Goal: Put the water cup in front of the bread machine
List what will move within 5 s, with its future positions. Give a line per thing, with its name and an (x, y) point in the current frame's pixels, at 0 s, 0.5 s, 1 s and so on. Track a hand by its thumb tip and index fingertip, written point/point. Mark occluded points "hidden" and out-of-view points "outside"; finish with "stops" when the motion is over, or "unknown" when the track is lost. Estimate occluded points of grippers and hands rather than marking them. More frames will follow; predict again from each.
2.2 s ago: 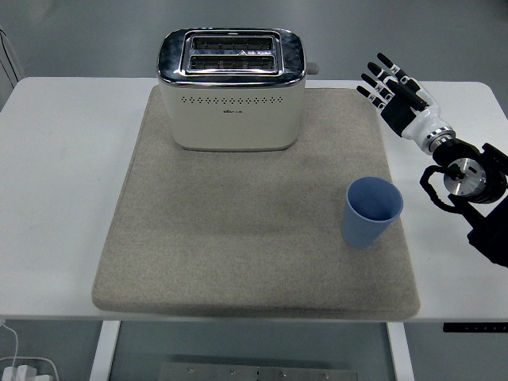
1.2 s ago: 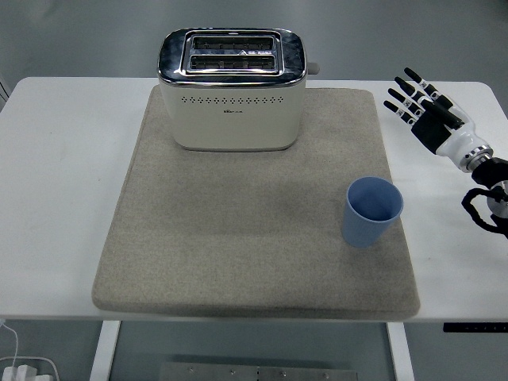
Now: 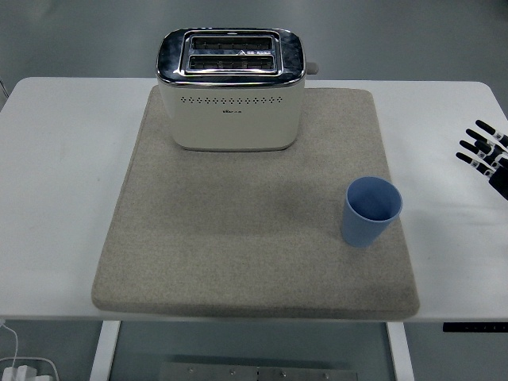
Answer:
black and white robot hand: (475, 143)/(476, 121) (472, 156)/(469, 126) (469, 168)/(463, 135) (475, 175)/(469, 143) outside outside outside outside outside outside outside

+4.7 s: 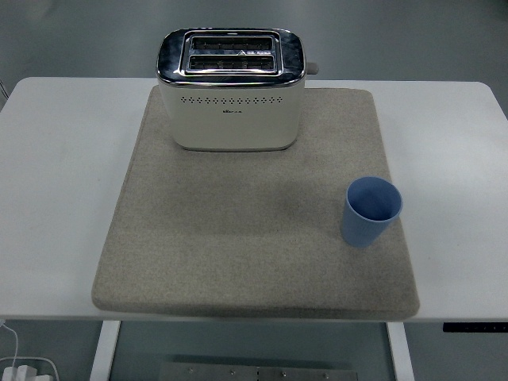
blue plastic cup: (371, 211) (371, 211) (371, 211) (371, 211) (371, 211) (370, 211) (369, 213) (364, 217) (360, 221) (346, 203) (305, 188)
black and white robot hand: outside outside (471, 173)/(465, 125) (451, 189)/(440, 138) (420, 208)/(404, 154) (394, 223)/(376, 170) (381, 230)/(362, 176) (368, 235)/(346, 181) (362, 235)/(338, 183) (348, 217)/(323, 163) (309, 204)/(281, 147)

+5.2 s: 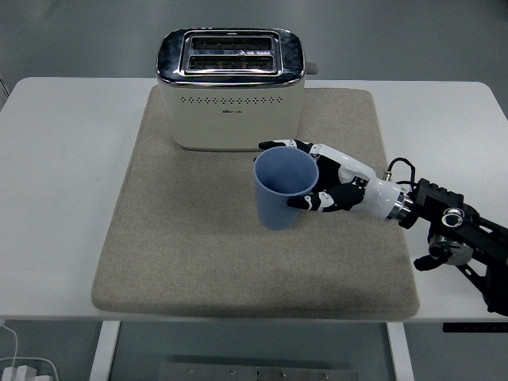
blue plastic cup: (284, 187) (250, 176) (229, 174) (225, 169) (234, 169) (234, 178) stops
black and white robot hand: (288, 202)/(260, 145) (246, 189)/(228, 137) (219, 185)/(212, 136) (212, 178)/(211, 131) (219, 177)/(222, 130) (215, 179)/(218, 126) (224, 172)/(224, 120) (244, 153)/(240, 99) (278, 135)/(269, 81) (321, 113)/(316, 65) (353, 85)/(353, 47)

